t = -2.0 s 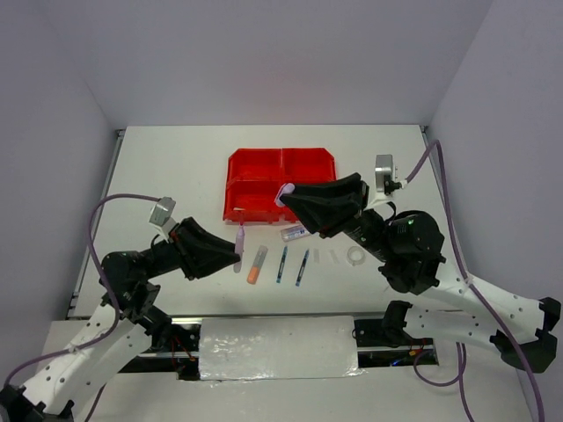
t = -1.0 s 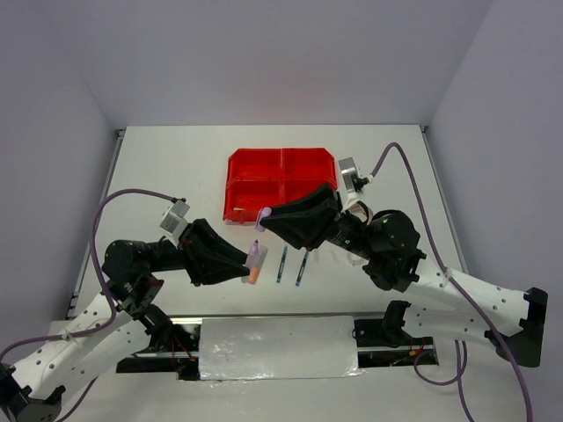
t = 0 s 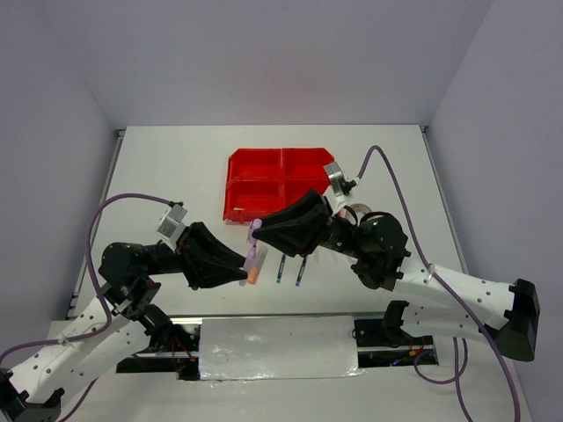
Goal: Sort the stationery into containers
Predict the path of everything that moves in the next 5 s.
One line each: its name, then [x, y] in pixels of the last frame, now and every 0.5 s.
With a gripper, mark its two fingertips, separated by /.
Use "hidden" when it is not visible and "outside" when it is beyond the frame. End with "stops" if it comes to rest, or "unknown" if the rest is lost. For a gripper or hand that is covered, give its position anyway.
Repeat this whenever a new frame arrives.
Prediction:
purple highlighter: [248, 264] [248, 263] [248, 262] [248, 261] [248, 260] [248, 260] [246, 253] [243, 244] [242, 243] [239, 246] [236, 246]
purple highlighter cap: [254, 231] [259, 233] [259, 234] [255, 238] [252, 242] [251, 243] [249, 237] [246, 228] [244, 226] [239, 229] [236, 229]
robot's left gripper: [251, 262]/[248, 271] [251, 262]/[248, 271] [251, 262]/[248, 271] [251, 261]/[248, 270] [251, 259]/[249, 269] [250, 258]/[248, 268] [248, 253]/[247, 263] [244, 243]/[245, 253] [244, 242]/[245, 252] [245, 233]/[248, 256] [249, 241]/[250, 252]
robot's right gripper: [252, 230]/[251, 222] [255, 232]/[254, 224] [257, 233]/[256, 224] [253, 236]/[252, 228] [250, 241]/[249, 233] [248, 244]/[247, 235] [247, 255]/[245, 237] [237, 250]/[241, 231] [233, 238]/[236, 231] [230, 244]/[233, 236] [227, 240]/[230, 232]

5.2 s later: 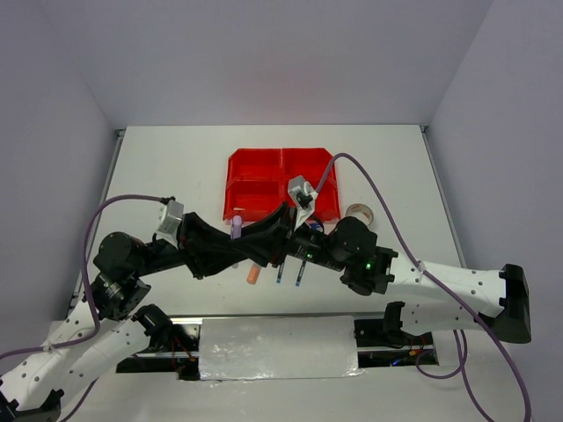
purple highlighter: [236, 244] [233, 249] [235, 255] [236, 261] [238, 264] [241, 258] [245, 249] [241, 247] [234, 236] [243, 216] [258, 199]
purple highlighter cap: [236, 228] [234, 233] [236, 239] [238, 246] [240, 248] hidden hidden hidden hidden [256, 210] [268, 195]
robot's left gripper: [248, 242]/[249, 253] [247, 246]/[247, 257] [246, 255]/[245, 268] [251, 263]/[248, 276] [252, 262]/[249, 275] [253, 256]/[250, 268] [258, 248]/[256, 259] [251, 244]/[250, 254] [243, 235]/[242, 245] [244, 213]/[247, 223] [257, 200]/[260, 209]
robot's right gripper: [227, 241]/[230, 233] [229, 253]/[236, 226] [240, 260]/[245, 223] [218, 259]/[222, 220] [217, 251]/[218, 239] [222, 241]/[223, 230] [219, 230]/[220, 221] [227, 228]/[228, 220] [231, 228]/[232, 220] [242, 207]/[253, 198] [322, 180]/[342, 173]

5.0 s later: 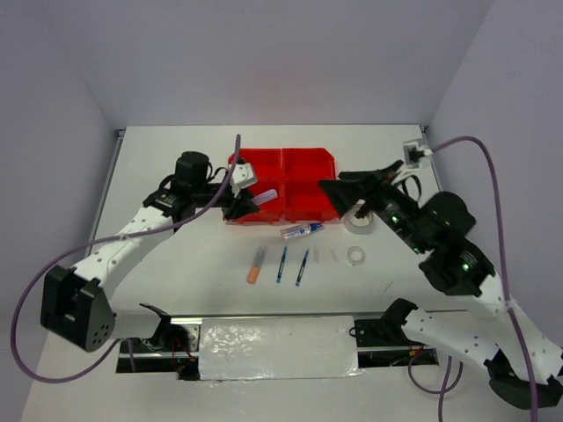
purple highlighter: [258, 200] [259, 190] [255, 189] [256, 188] [254, 198] stops
robot's left gripper: [257, 200]/[260, 209] [261, 189]/[262, 197] [255, 189]/[257, 197] [256, 188]/[257, 196] [254, 181]/[259, 204] [226, 140]/[246, 162] [168, 170]/[200, 170] [217, 220]/[249, 223] [266, 251]/[291, 258] [272, 258]/[290, 263] [277, 261]/[287, 263]
robot's right gripper: [318, 178]/[338, 171] [339, 209]/[358, 197] [337, 211]/[356, 199] [335, 213]/[355, 200] [335, 213]/[355, 200] [316, 210]/[342, 200] [316, 218]/[346, 218] [327, 237]/[349, 238] [334, 238]/[354, 239] stops

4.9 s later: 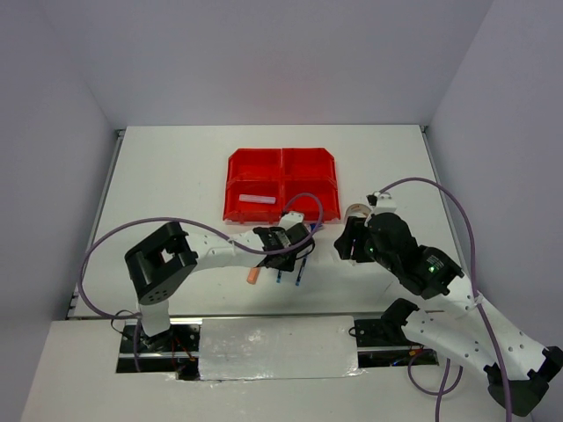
blue pen: [281, 264] [277, 270] [266, 265] [240, 254] [232, 262] [235, 264] [241, 265] [269, 273] [294, 270] [303, 252] [305, 246]
clear pen cap: [333, 256] [333, 256] [333, 256] [333, 256] [333, 256] [333, 255] [333, 249] [332, 216] [330, 206] [322, 214] [316, 215]
robot's left gripper: [276, 260]/[288, 263] [277, 267]/[280, 267] [278, 254]/[281, 255] [238, 252]/[241, 254] [234, 259]/[237, 261] [235, 261]/[238, 263] [241, 262]/[244, 265] [265, 269]/[268, 272] [298, 267]/[299, 271] [307, 247]/[308, 251] [305, 245]/[306, 249]
robot's right gripper: [335, 241]/[353, 242] [334, 241]/[352, 240] [323, 240]/[338, 240] [325, 247]/[338, 246] [329, 254]/[341, 252] [334, 253]/[337, 253] [332, 246]/[334, 246] [328, 213]/[330, 213] [331, 194]/[332, 193] [316, 212]/[316, 209] [313, 210]/[314, 207]

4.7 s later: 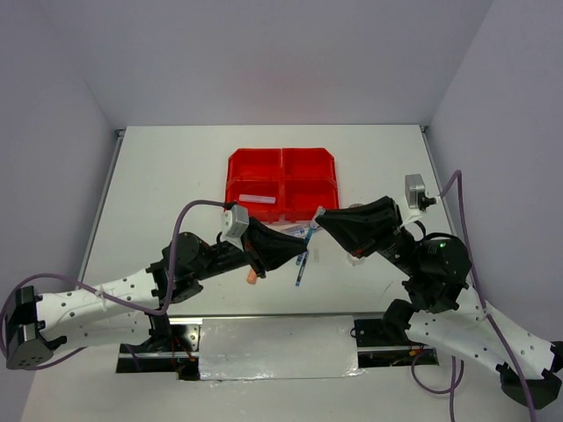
clear pen cap: [318, 217] [316, 215] [314, 217] [311, 219] [309, 220] [308, 221] [308, 224] [307, 225] [305, 227] [303, 224] [300, 224]
robot's right gripper: [314, 212]/[314, 210] [313, 209]/[314, 207] [309, 212]/[310, 209] [308, 214]/[308, 212] [305, 217]/[306, 214] [304, 217]/[305, 215] [304, 219]/[305, 217] [300, 228]/[303, 215] [294, 239]/[296, 224] [294, 233]/[294, 233] [292, 232]/[292, 232]

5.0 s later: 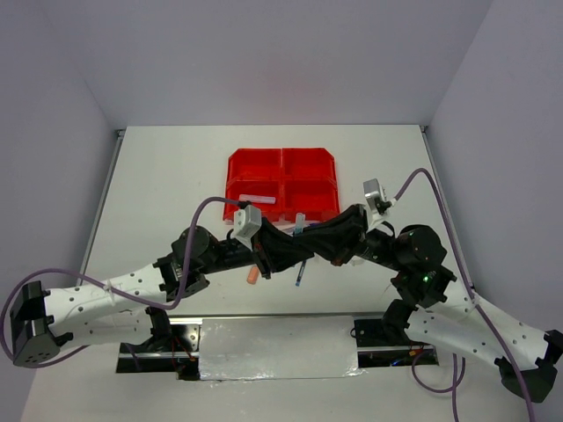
blue pen: [297, 245] [293, 251] [297, 259] [299, 260] [299, 258] [295, 254] [287, 253] [277, 251] [272, 247] [278, 248] [283, 242]
clear pen cap: [300, 223] [297, 233] [303, 243] [305, 245] [306, 243] [305, 239] hidden hidden [290, 232] [295, 234] [301, 229]
robot's left gripper: [313, 247]/[313, 252] [309, 254]/[310, 259] [312, 265]/[312, 271] [314, 265]/[314, 270] [315, 264]/[315, 269] [308, 261]/[308, 265] [301, 264]/[300, 268] [289, 263]/[289, 268] [285, 255]/[284, 259] [287, 257]/[287, 261] [291, 249]/[292, 254]
robot's right gripper: [292, 232]/[292, 232] [293, 248]/[294, 224] [300, 246]/[301, 216] [296, 237]/[297, 224] [296, 234]/[297, 231] [296, 231]/[297, 227] [290, 232]/[290, 228] [280, 233]/[280, 229] [283, 225]/[283, 222] [284, 239]/[286, 232] [290, 234]/[298, 215]

